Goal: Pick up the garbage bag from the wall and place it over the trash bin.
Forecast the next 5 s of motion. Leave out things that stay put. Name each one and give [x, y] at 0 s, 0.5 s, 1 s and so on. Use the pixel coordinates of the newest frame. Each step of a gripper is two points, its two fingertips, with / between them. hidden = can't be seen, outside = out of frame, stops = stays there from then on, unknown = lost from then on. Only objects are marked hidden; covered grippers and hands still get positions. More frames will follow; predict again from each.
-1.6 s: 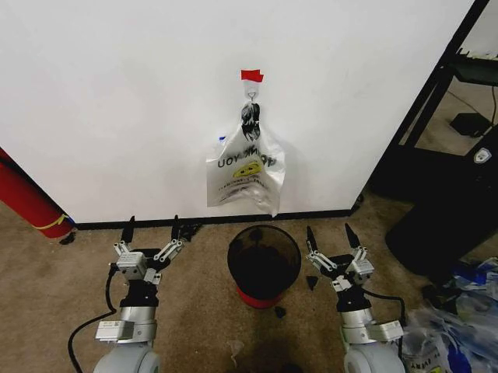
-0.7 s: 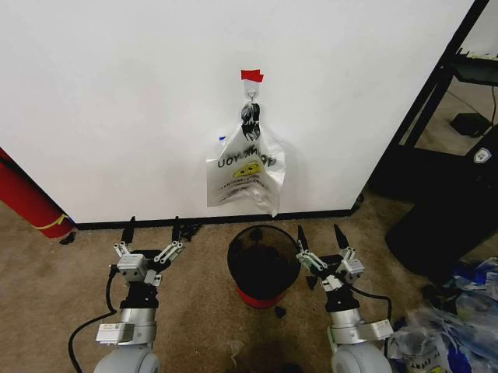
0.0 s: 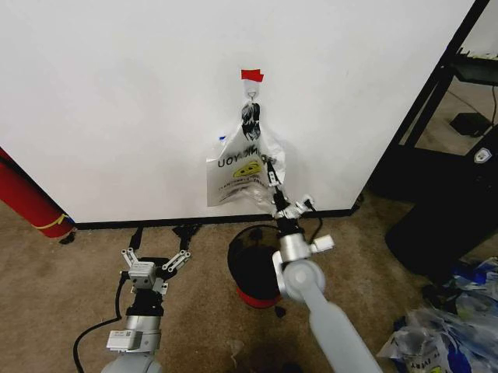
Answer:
clear plastic bag with blue tape: [247, 168] [247, 168] [247, 168] [247, 168] [247, 168] [247, 168] [247, 167] [244, 163] [250, 170] [265, 186] [263, 189]
robot's right gripper: [276, 176]/[271, 165] [263, 144]/[261, 130] [257, 139]/[254, 127] [250, 134]/[249, 130] [254, 138]/[251, 128] [250, 132]/[248, 125] [252, 129]/[252, 128] [254, 164]/[254, 164] [271, 215]/[271, 215] [277, 250]/[277, 250] [280, 261]/[280, 261]

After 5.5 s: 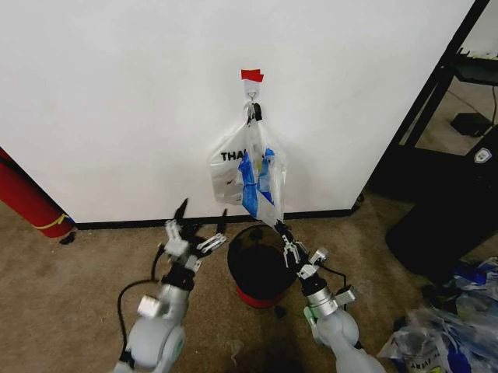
clear plastic bag with blue tape: [263, 176] [262, 177] [262, 177] [262, 177] [260, 177] [257, 179] [249, 179] stops
robot's left gripper: [180, 206]/[217, 214] [234, 196]/[264, 210] [231, 189]/[261, 202] [230, 193]/[258, 206] [233, 190]/[246, 195] [234, 192]/[234, 192] [238, 190]/[238, 190] [244, 194]/[244, 194] [243, 193]/[243, 193] [244, 194]/[244, 194] [240, 197]/[241, 197]
robot's right gripper: [281, 226]/[281, 226] [276, 231]/[276, 231] [274, 230]/[274, 230] [273, 230]/[273, 230] [275, 232]/[275, 232] [278, 234]/[278, 234] [295, 249]/[285, 257] [311, 201]/[284, 215] [283, 193]/[263, 217] [268, 185]/[253, 210] [271, 174]/[258, 197]

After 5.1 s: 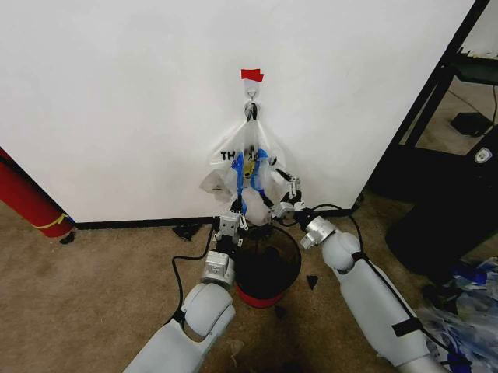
clear plastic bag with blue tape: [249, 179] [260, 178] [264, 178] [263, 177] [264, 176] [265, 174] [265, 178] [264, 195] [263, 212] [263, 200] [261, 209]
robot's left gripper: [240, 197]/[240, 197] [242, 201]/[242, 201] [242, 203]/[242, 203] [243, 200]/[243, 200] [244, 200]/[244, 200] [243, 204]/[243, 204] [235, 203]/[235, 203] [210, 216]/[210, 216] [204, 208]/[204, 208] [191, 190]/[191, 190] [191, 195]/[192, 195]
robot's right gripper: [276, 172]/[262, 194] [303, 170]/[289, 184] [309, 169]/[299, 176] [314, 157]/[291, 171] [315, 163]/[293, 174] [310, 165]/[302, 169] [307, 180]/[307, 180] [318, 225]/[318, 225] [324, 225]/[323, 225] [334, 207]/[334, 207] [338, 202]/[337, 202]

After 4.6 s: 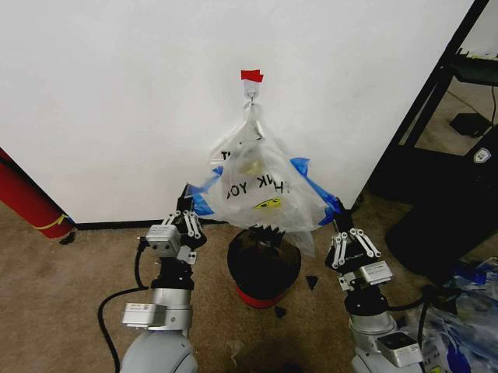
clear plastic bag with blue tape: [263, 197] [261, 211] [259, 226] [261, 237] [263, 243] [262, 250] [263, 259] [264, 263] [264, 265] [267, 266] [265, 269]
robot's left gripper: [188, 187]/[188, 187] [196, 202]/[196, 202] [198, 212]/[198, 212] [217, 244]/[217, 244] [222, 248]/[222, 248] [219, 253]/[219, 253] [212, 259]/[212, 259] [208, 266]/[208, 266] [209, 269]/[209, 269] stops
robot's right gripper: [336, 203]/[335, 203] [331, 207]/[331, 207] [316, 219]/[316, 220] [312, 254]/[312, 254] [314, 252]/[314, 252] [308, 257]/[308, 258] [317, 289]/[317, 289] [316, 300]/[316, 300] [318, 306]/[318, 306] [329, 279]/[329, 279] [323, 270]/[323, 270]

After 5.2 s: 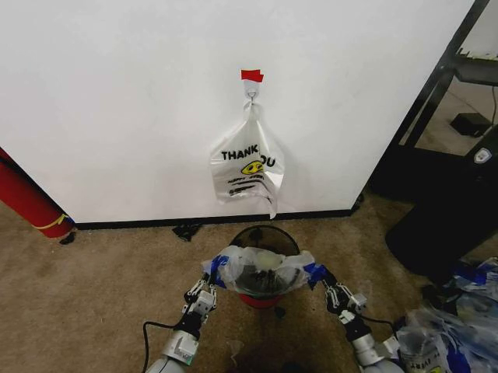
clear plastic bag with blue tape: [264, 270] [270, 270] [269, 270] [269, 270] [268, 270] [268, 270] [268, 270] [268, 270] [268, 270] [282, 269] [294, 266]
black mesh trash bin with red base: [264, 265] [264, 265] [264, 265] [264, 265] [264, 265] [264, 265] [264, 265] [264, 265] [264, 265] [271, 266] [276, 266]
robot's left gripper: [213, 266]/[216, 268] [211, 268]/[226, 283] [199, 262]/[222, 283] [212, 259]/[237, 285] [215, 264]/[238, 293] [210, 210]/[240, 239] [235, 198]/[251, 222] [249, 202]/[264, 223] [255, 216]/[268, 237] [265, 221]/[271, 231] [263, 228]/[264, 230]
robot's right gripper: [323, 270]/[321, 270] [351, 269]/[335, 276] [352, 268]/[326, 282] [343, 269]/[321, 291] [348, 255]/[324, 280] [366, 215]/[334, 231] [458, 172]/[402, 175] [474, 184]/[413, 182] [467, 187]/[408, 185] [465, 191]/[406, 189] [461, 192]/[403, 191]

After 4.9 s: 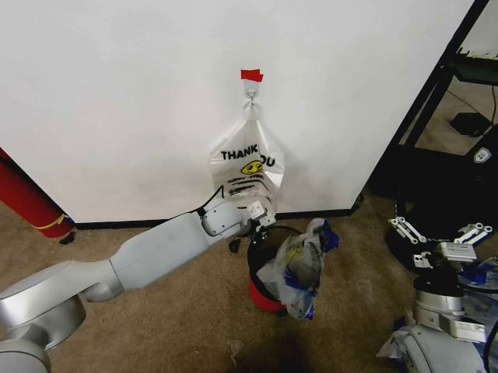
clear plastic bag with blue tape: [300, 268] [272, 255] [264, 263] [272, 275] [281, 279] [286, 282] [286, 282] [286, 282] [286, 282] [283, 280] [278, 276]
black mesh trash bin with red base: [282, 268] [254, 257] [245, 268] [251, 280] [260, 283] [265, 285] stops
robot's left gripper: [265, 230]/[266, 233] [233, 226]/[234, 227] [209, 243]/[210, 243] [230, 273]/[231, 273] [232, 270]/[237, 270] [219, 257]/[239, 259] [250, 230]/[283, 248] [280, 251]/[304, 268] [285, 249]/[290, 252] [265, 251]/[265, 251] [254, 251]/[254, 251]
robot's right gripper: [462, 192]/[404, 191] [442, 193]/[390, 195] [410, 196]/[366, 203] [403, 200]/[361, 209] [400, 203]/[358, 212] [397, 203]/[355, 213] [385, 221]/[349, 230] [370, 233]/[337, 243] [369, 232]/[336, 243] [359, 236]/[328, 245] [317, 251]/[295, 257]

